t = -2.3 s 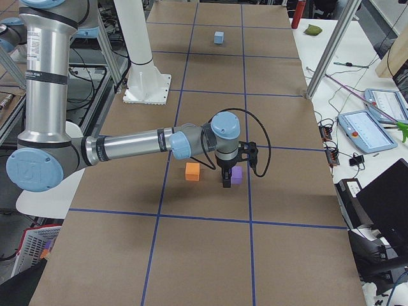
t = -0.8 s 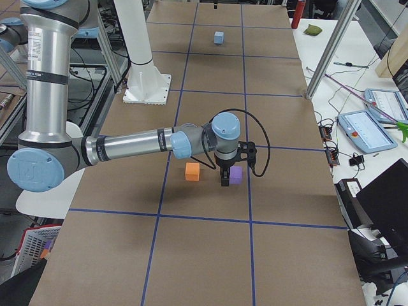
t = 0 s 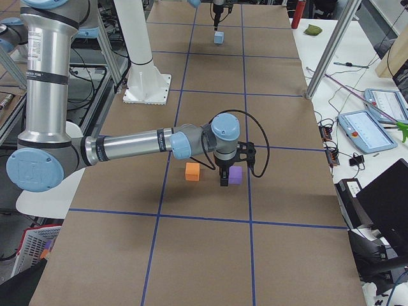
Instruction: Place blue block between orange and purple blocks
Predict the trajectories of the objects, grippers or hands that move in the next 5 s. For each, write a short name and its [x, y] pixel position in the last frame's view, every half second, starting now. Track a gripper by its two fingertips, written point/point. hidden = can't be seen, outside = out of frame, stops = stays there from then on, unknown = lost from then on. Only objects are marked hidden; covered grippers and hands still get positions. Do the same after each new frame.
light blue block: [219, 38] [219, 38] [219, 38] [219, 38] [219, 45] [219, 54] [219, 61] hidden hidden hidden hidden
robot's left gripper: [217, 24]/[215, 30] [218, 29]/[216, 36] [219, 31]/[217, 38] [219, 33]/[218, 40] [219, 37]/[218, 41] [221, 45]/[222, 48] [215, 71]/[216, 74] [217, 97]/[219, 101] [216, 108]/[218, 113] [217, 103]/[216, 112] [223, 87]/[223, 97]
robot's right gripper: [224, 163]/[224, 183] [223, 163]/[223, 183] [223, 162]/[223, 181] [222, 162]/[223, 181] [220, 159]/[221, 179] [217, 155]/[221, 174] [216, 140]/[219, 158] [219, 127]/[219, 143] [217, 122]/[218, 138] [216, 118]/[217, 134] [216, 115]/[217, 130]

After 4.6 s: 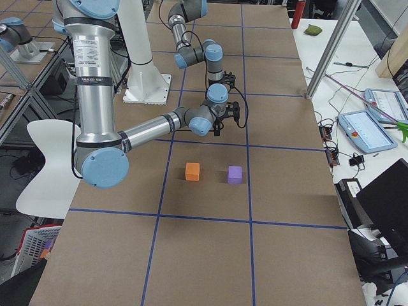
light blue block: hidden hidden hidden [215, 112] [215, 112] [216, 112] [216, 113] [217, 135] [217, 153] [216, 164] [215, 171]
robot's left gripper: [218, 101]/[217, 111] [225, 82]/[225, 91] [226, 63]/[226, 70] [224, 57]/[223, 64] stops
robot's right gripper: [216, 118]/[216, 133] [216, 114]/[216, 129] [215, 104]/[214, 118] [217, 100]/[215, 113] [217, 105]/[216, 117] [216, 107]/[216, 118] [217, 108]/[217, 116] [219, 124]/[220, 132] [216, 152]/[216, 162] [216, 163]/[214, 172] [217, 166]/[215, 175]

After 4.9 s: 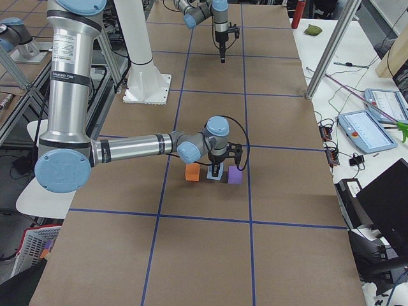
robot's left gripper: [223, 56]/[222, 63] [222, 56]/[222, 63] [222, 57]/[222, 64] [222, 57]/[222, 64] [222, 57]/[222, 64] [222, 57]/[222, 64] [222, 57]/[222, 64] [222, 53]/[222, 60] [221, 37]/[220, 44] [225, 11]/[222, 18] outside
robot's right gripper: [217, 166]/[216, 176] [216, 166]/[215, 176] [218, 166]/[216, 175] [217, 166]/[216, 175] [217, 167]/[215, 176] [216, 168]/[215, 178] [216, 165]/[214, 180] [216, 163]/[214, 179] [219, 162]/[218, 180] [223, 162]/[222, 181] [224, 168]/[225, 188]

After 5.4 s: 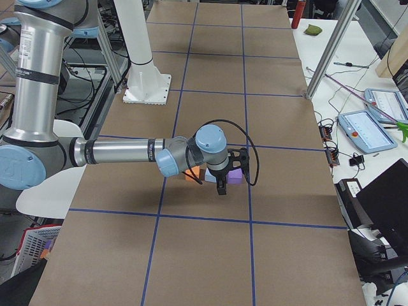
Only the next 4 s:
robot's right gripper: [223, 170]/[224, 191] [218, 175]/[220, 197] [213, 178]/[215, 200] [211, 182]/[215, 204] stops

